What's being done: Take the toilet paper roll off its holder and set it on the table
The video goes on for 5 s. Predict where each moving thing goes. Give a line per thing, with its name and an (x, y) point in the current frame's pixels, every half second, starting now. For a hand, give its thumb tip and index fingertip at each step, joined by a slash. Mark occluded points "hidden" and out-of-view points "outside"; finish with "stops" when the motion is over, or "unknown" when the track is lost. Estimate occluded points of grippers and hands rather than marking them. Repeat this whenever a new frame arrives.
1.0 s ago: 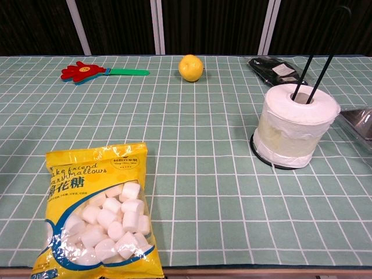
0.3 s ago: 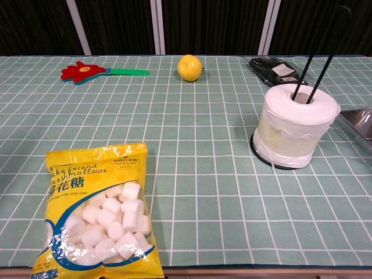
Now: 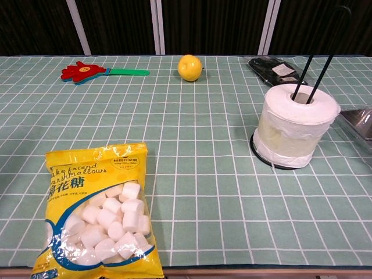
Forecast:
white toilet paper roll: (295, 126) (295, 126) (295, 126) (295, 126) (295, 126) (292, 126) (292, 122) (295, 110) (310, 73) (337, 26) (366, 0)
black five-fingered robot hand: outside outside (370, 149)/(371, 113) (328, 144)/(342, 105) (298, 139)/(321, 100) (282, 143)/(303, 103) (281, 137)/(300, 100) (286, 124)/(303, 88) (301, 90)/(318, 52) (322, 49)/(336, 15) outside

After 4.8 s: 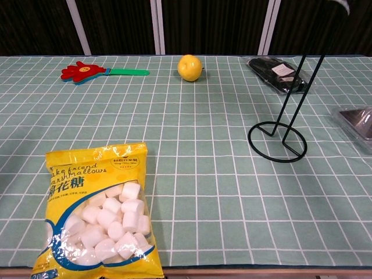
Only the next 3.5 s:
white toilet paper roll: (366, 0) hidden hidden hidden (352, 138) (322, 165) (320, 178) (322, 180)
black five-fingered robot hand: outside outside outside outside outside (325, 190)/(328, 133) (337, 198)/(327, 134) outside

